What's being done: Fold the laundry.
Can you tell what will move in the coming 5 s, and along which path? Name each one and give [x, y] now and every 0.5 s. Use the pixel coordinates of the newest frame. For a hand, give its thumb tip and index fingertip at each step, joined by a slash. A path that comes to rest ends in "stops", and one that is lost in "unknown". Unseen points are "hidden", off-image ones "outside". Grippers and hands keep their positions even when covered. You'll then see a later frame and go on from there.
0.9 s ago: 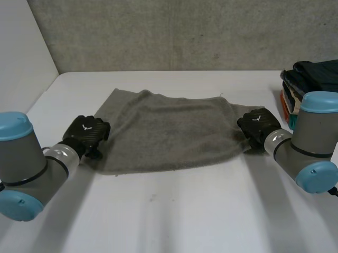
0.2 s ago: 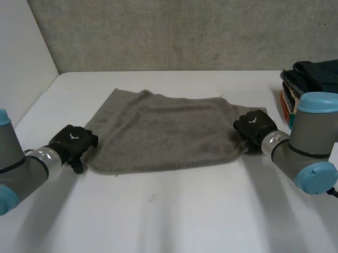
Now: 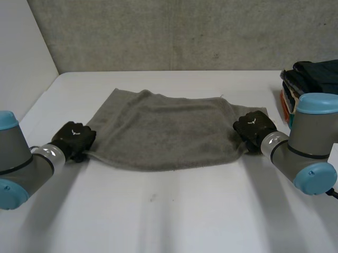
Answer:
gray towel: [170, 131] [175, 131] [166, 134] [158, 136] [154, 134] [152, 116] [160, 43] [168, 86] [167, 116] [154, 112] [144, 107]
left black-gloved robot hand: [83, 158]/[89, 150] [83, 121]/[90, 109] [84, 120]/[91, 108] [86, 125]/[92, 114] [89, 125]/[94, 114] [86, 102]/[91, 93] [67, 40]/[72, 31] [76, 72]/[81, 62] [83, 94]/[86, 85] [68, 68]/[72, 57] [55, 47]/[59, 35]
right black-gloved robot hand: [250, 150]/[243, 139] [254, 114]/[248, 106] [255, 138]/[244, 123] [252, 155]/[237, 136] [244, 141]/[232, 127] [242, 112]/[234, 102] [251, 65]/[243, 53] [247, 112]/[237, 96] [237, 135]/[231, 121] [256, 88]/[251, 75] [281, 47]/[274, 34]

